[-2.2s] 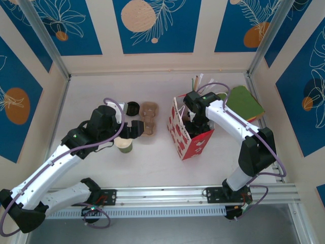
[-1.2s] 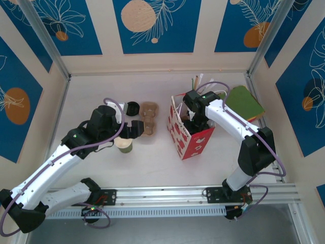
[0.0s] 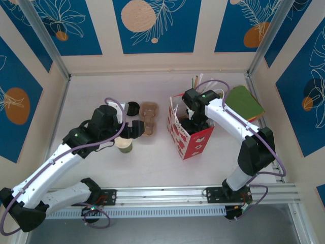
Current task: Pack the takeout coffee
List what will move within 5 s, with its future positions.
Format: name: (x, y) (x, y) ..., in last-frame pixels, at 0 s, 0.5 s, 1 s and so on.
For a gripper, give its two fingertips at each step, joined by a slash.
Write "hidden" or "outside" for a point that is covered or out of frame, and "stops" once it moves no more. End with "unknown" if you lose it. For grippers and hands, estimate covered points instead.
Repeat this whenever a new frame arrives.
robot's right gripper: (184, 137)/(199, 136) (184, 137)/(200, 136) (184, 137)/(200, 137) (184, 137)/(200, 137) (184, 138)/(201, 137) (184, 137)/(201, 136) (184, 135)/(202, 134) (185, 134)/(202, 134) (184, 129)/(202, 129) (186, 122)/(198, 123) (191, 110)/(193, 110)

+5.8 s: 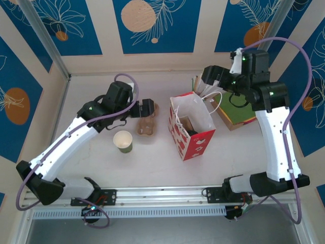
white wrapped straw: (209, 88) (209, 88) (209, 88) (210, 89) (211, 89) (218, 88) (227, 82) (220, 88) (201, 102) (190, 109) (192, 122)
robot's left gripper: (131, 107)/(150, 106) (140, 96)/(159, 98) (140, 96)/(160, 98) (140, 96)/(160, 99) (140, 96)/(160, 99) (139, 97)/(159, 100) (135, 100)/(155, 102) (131, 101)/(151, 104) (129, 102)/(148, 104) stops
robot's right gripper: (206, 74)/(226, 80) (222, 76)/(234, 85) (221, 85)/(225, 89) (216, 90)/(218, 92) (217, 90)/(217, 90) (227, 82)/(227, 82) (237, 78)/(237, 78) (236, 75)/(236, 75) (215, 97)/(215, 97) (196, 105)/(197, 105) (183, 103)/(192, 101)

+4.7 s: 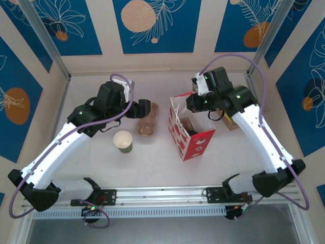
white wrapped straw: (186, 110) (196, 130) stops
green napkin: (239, 105) (239, 105) (239, 105) (239, 105) (239, 105) (239, 105) (239, 105) (239, 105) (239, 100) (237, 92) (234, 77)
robot's left gripper: (127, 102)/(147, 104) (127, 101)/(147, 103) (132, 100)/(152, 102) (128, 98)/(148, 100) (121, 98)/(141, 100) (119, 100)/(138, 101) (120, 101)/(139, 102) (119, 101)/(139, 101) (117, 101)/(137, 101) (114, 101)/(134, 101) (113, 111)/(132, 109)
robot's right gripper: (188, 104)/(191, 104) (184, 97)/(198, 94) (221, 75)/(242, 81) (232, 87)/(248, 98) (228, 99)/(240, 108) (231, 96)/(245, 105) (229, 102)/(242, 111) (232, 106)/(239, 111) (237, 105)/(237, 106) (236, 91)/(236, 91) (234, 81)/(235, 82)

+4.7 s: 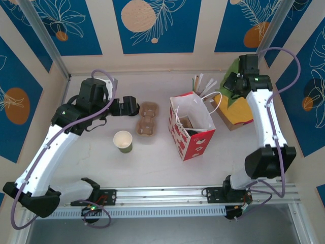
green napkin: (234, 83) (234, 73) (203, 71) (200, 87) (196, 103) (194, 112) (193, 116) (192, 120) stops
robot's left gripper: (113, 103)/(133, 102) (117, 114)/(135, 112) (122, 119)/(140, 117) (121, 118)/(139, 116) (121, 118)/(139, 116) (121, 117)/(139, 115) (121, 117)/(139, 115) (119, 117)/(137, 115) (118, 117)/(137, 115) (113, 115)/(133, 113) (108, 109)/(129, 108)
robot's right gripper: (233, 86)/(233, 86) (234, 81)/(234, 81) (209, 80)/(209, 80) (202, 102)/(203, 101) (199, 111)/(199, 111) (198, 116)/(198, 116) (199, 119)/(200, 119) (190, 122)/(198, 118) (188, 117)/(200, 111) (207, 93)/(232, 91) (239, 96)/(260, 105)

